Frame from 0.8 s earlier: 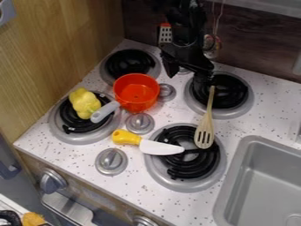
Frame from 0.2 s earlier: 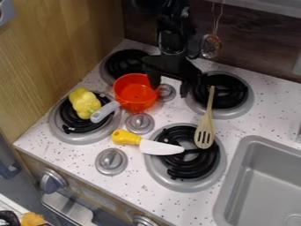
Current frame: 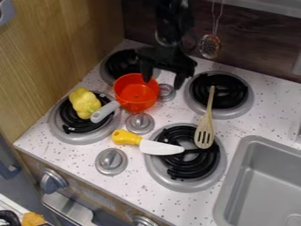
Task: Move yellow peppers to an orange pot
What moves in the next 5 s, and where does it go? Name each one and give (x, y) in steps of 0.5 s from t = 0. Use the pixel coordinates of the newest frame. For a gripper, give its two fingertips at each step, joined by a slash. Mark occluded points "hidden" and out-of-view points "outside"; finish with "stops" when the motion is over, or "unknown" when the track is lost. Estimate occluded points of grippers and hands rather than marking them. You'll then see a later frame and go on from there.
yellow bell pepper: (85, 103) (85, 103) (85, 103) (85, 103) (85, 103) (86, 103) (88, 103) (89, 103) (88, 84) (105, 72) (133, 72)
black robot gripper: (146, 82)/(176, 90) (115, 85)/(147, 88) (93, 89)/(125, 87) (84, 95)/(115, 87) (76, 101)/(105, 88) (75, 106)/(103, 94) (76, 113)/(104, 100) (77, 115)/(104, 102) (74, 92)/(102, 86) (89, 78)/(119, 74) (117, 79)/(147, 74)

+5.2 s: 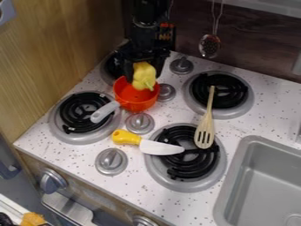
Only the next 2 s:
yellow bell pepper: (144, 76) (143, 79) (143, 87) (142, 89) (141, 90)
black robot gripper: (130, 84)/(157, 78) (129, 85)/(156, 81) (129, 90)/(157, 85) (133, 89)/(163, 85) (138, 88)/(170, 84)

